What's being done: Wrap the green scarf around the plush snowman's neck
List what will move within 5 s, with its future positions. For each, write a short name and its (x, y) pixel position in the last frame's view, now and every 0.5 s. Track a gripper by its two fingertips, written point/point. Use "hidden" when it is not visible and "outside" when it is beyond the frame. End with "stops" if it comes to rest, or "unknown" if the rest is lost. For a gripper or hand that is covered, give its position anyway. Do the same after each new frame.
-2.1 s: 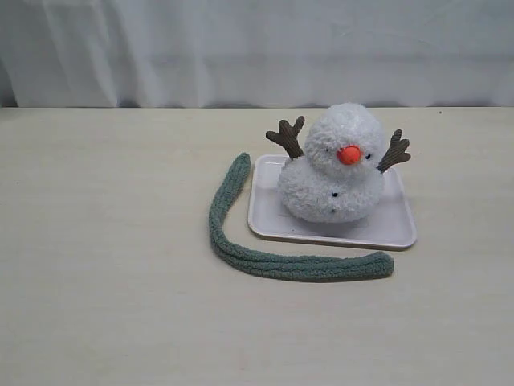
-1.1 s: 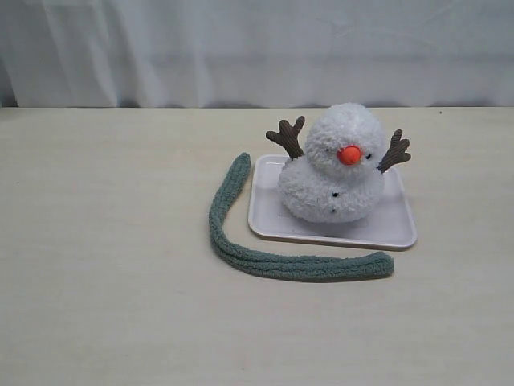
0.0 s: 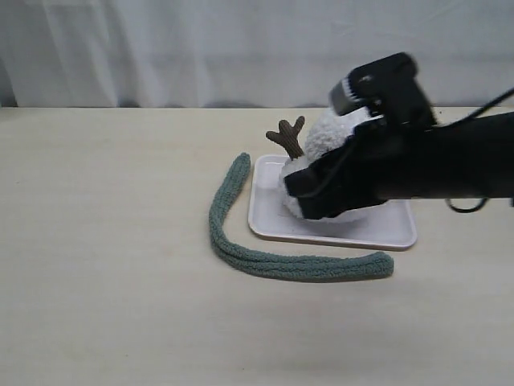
green scarf: (277, 241) (277, 241) (277, 241) (264, 233) (243, 219) (325, 177) (348, 150) (348, 152) (346, 157) (349, 140) (356, 153)
robot's right gripper: (288, 183)/(324, 164) (207, 243)/(236, 218) (215, 262)/(240, 239) (224, 255)/(226, 252) (218, 190)/(219, 187) (357, 119)/(358, 114) (325, 120)/(326, 115) (341, 73)/(342, 69) (351, 98)/(352, 93) (341, 89)/(369, 70) (354, 117)/(394, 103)

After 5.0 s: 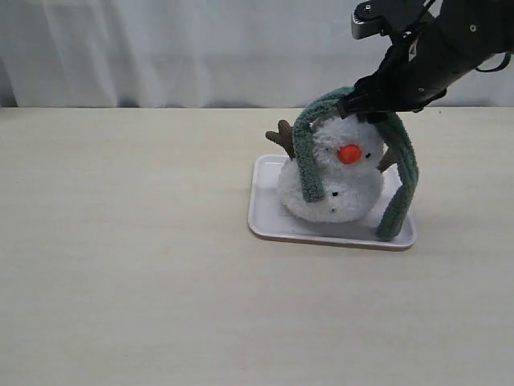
green scarf: (356, 153) (356, 153) (356, 153) (356, 153) (356, 148) (358, 134) (300, 123) (318, 135) (331, 144) (339, 145) (340, 149)
robot's right gripper: (356, 115)/(395, 101) (350, 107)/(391, 96) (405, 129)/(449, 114) (378, 162)/(417, 145) (380, 173)/(399, 162) (401, 120)/(404, 118) (311, 53)/(314, 50) (330, 69)/(333, 66) (340, 84)/(342, 80) (393, 71)/(396, 69) (374, 93)/(378, 91)

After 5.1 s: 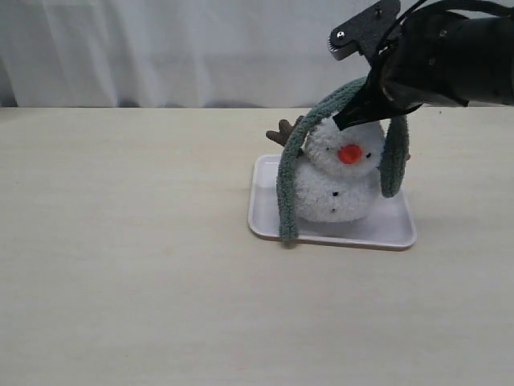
green scarf: (340, 150) (337, 157) (337, 157) (336, 159) (336, 163) (336, 171) (336, 167) (335, 166) (335, 166) (334, 168) (331, 173)
robot's right gripper: (383, 96)/(386, 95) (381, 128)/(392, 124) (379, 137)/(404, 127) (372, 107)/(376, 105) (337, 100)/(340, 99) (339, 113)/(341, 112) (349, 107)/(351, 106) (401, 119)/(423, 114) (374, 192)/(399, 191) (386, 197)/(391, 197) (366, 199)/(369, 199)

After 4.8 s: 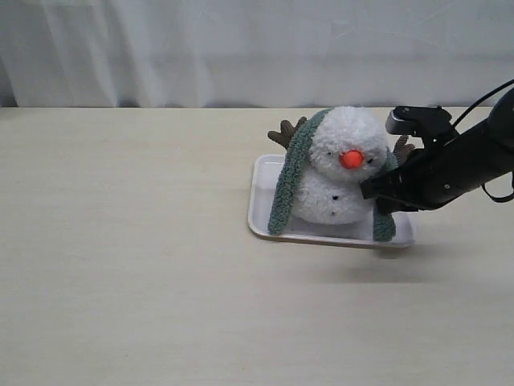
green scarf: (333, 170) (328, 176) (329, 174) (331, 170) (337, 167) (337, 167) (337, 167) (337, 167) (337, 166) (342, 163) (349, 167)
robot's right gripper: (379, 204)/(382, 204) (362, 223)/(364, 223) (356, 204)/(379, 204) (338, 224)/(369, 229) (277, 218)/(305, 212) (262, 209)/(296, 197) (249, 234)/(281, 229) (261, 224)/(293, 221) (254, 219)/(275, 218) (286, 214)/(289, 214) (327, 226)/(330, 224)

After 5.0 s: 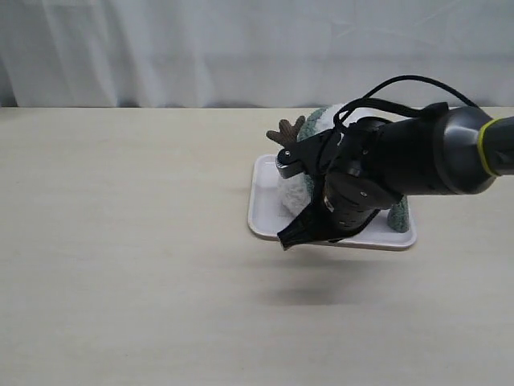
green scarf: (349, 167) (352, 175) (351, 174) (350, 173) (349, 175) (348, 177) (346, 178) (350, 181) (359, 187) stops
white plush snowman: (337, 166) (336, 170) (337, 167) (337, 166) (337, 166) (337, 165) (337, 165) (340, 168) (348, 175) stops
robot's right gripper: (327, 226)/(330, 224) (329, 253)/(332, 251) (328, 267)/(349, 254) (325, 235)/(360, 216) (301, 101)/(304, 100) (306, 141)/(309, 140) (302, 144)/(304, 143) (307, 98)/(310, 97) (320, 129)/(322, 128) (330, 106)/(333, 106) (425, 156)/(458, 153)

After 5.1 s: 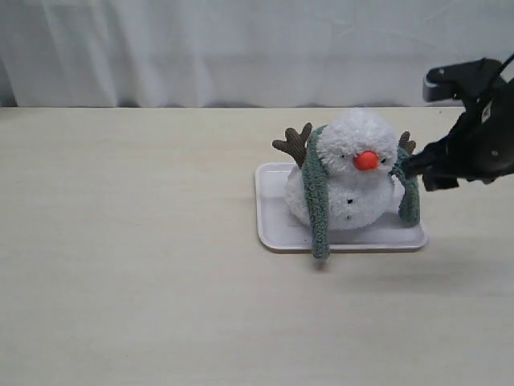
green scarf: (358, 186) (359, 185) (360, 184) (363, 185) (357, 190) (349, 192) (344, 193) (344, 193) (348, 193) (358, 199) (365, 196)
robot's right gripper: (422, 182)/(463, 174) (387, 197)/(421, 183) (396, 195)/(429, 183) (416, 195)/(419, 195) (391, 231)/(394, 231) (369, 246)/(372, 246) (315, 252)/(349, 245) (297, 245)/(334, 239) (314, 253)/(317, 252) (335, 263)/(339, 262) (381, 242)/(385, 240)

